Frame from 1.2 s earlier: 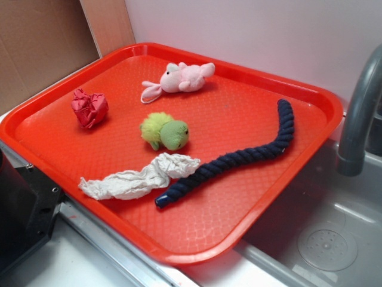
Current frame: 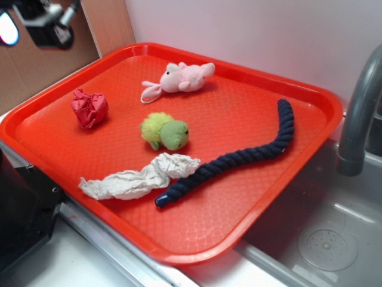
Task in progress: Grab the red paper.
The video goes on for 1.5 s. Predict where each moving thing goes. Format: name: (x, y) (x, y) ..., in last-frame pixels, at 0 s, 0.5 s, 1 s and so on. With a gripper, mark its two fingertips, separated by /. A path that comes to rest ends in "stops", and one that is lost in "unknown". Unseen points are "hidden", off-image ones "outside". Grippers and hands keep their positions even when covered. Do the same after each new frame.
robot's right gripper: (15, 44)/(59, 45) (44, 85)/(88, 86) (69, 109)/(110, 110) (82, 114)/(114, 115)

